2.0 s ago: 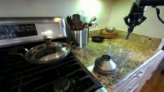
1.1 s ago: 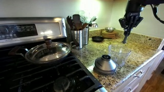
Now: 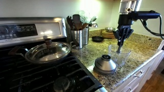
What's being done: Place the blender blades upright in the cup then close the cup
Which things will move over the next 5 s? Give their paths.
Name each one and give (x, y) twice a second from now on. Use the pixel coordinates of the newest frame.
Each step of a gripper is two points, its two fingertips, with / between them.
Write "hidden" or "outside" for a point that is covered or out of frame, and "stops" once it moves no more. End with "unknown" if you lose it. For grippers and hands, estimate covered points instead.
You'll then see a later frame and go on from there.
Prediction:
gray blender blade shaft: (119, 48) (119, 52) (117, 55) stops
gripper: (121, 45)/(119, 45) (120, 48)/(119, 48) (119, 49)/(118, 50) (119, 50)/(117, 50) (118, 50)/(116, 51) (123, 51)/(116, 53) (124, 44)/(114, 45) (123, 41)/(113, 42) (120, 45)/(110, 48) (119, 46)/(110, 51) (116, 49)/(107, 54)

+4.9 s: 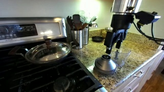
silver conical blender lid: (105, 65) (105, 65) (105, 65) (105, 65) (105, 65) (104, 65) (104, 65) (103, 64) (100, 57) (100, 47) (105, 44)
gripper: (117, 48)/(108, 53) (112, 54)/(103, 59) (110, 55)/(102, 61) (109, 54)/(101, 61) (108, 56)/(101, 62) (106, 57)/(100, 61) (104, 56)/(100, 60) (104, 55)/(99, 59) (101, 49)/(96, 52) (100, 39)/(94, 41) (108, 31)/(102, 33)

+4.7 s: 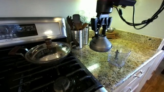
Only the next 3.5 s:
silver conical blender lid: (100, 44) (107, 44) (114, 44) (120, 44) (120, 45) (118, 46) stops
gripper: (102, 36)/(96, 38) (111, 31)/(104, 32) (119, 35)/(112, 36) (123, 37)/(117, 38) (123, 38)/(116, 39) (122, 39)/(116, 40) (124, 39)/(115, 41) (126, 36)/(115, 37)

